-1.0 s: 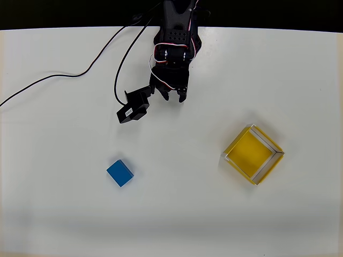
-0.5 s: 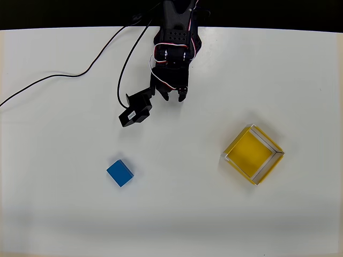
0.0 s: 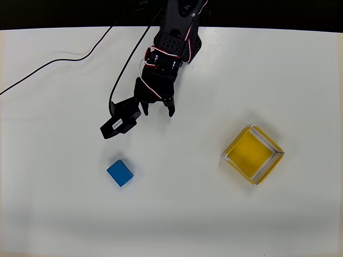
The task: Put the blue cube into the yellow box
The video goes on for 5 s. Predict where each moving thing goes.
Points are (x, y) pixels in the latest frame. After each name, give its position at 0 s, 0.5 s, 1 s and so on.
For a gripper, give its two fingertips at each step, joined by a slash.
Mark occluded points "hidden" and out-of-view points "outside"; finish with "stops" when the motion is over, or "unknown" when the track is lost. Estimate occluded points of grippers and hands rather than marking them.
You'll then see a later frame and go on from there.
blue cube: (120, 173) (120, 173) (120, 173) (120, 173) (120, 173) (120, 173) (116, 178) (125, 182) (178, 183) (227, 167) (257, 156)
gripper: (149, 114)/(168, 115) (118, 138)/(147, 140) (101, 159)/(132, 158) (99, 174)/(130, 173) (107, 175)/(137, 173) (107, 175)/(132, 175) (107, 177)/(121, 178) (111, 182)/(125, 184) (167, 189)/(183, 187) (240, 170)/(255, 161) (249, 168)/(262, 160)

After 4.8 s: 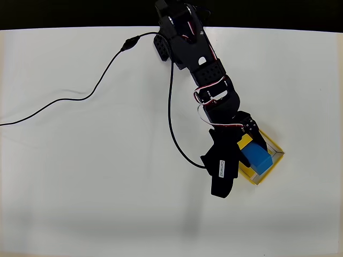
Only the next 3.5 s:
blue cube: (257, 158) (258, 154) (258, 150) (259, 146) stops
gripper: (252, 167)/(265, 158) (251, 170)/(264, 162) (251, 167)/(265, 160) (248, 169)/(265, 160) (205, 183)/(210, 182) (171, 151)/(174, 151) (168, 121)/(171, 121) (170, 100)/(174, 100)

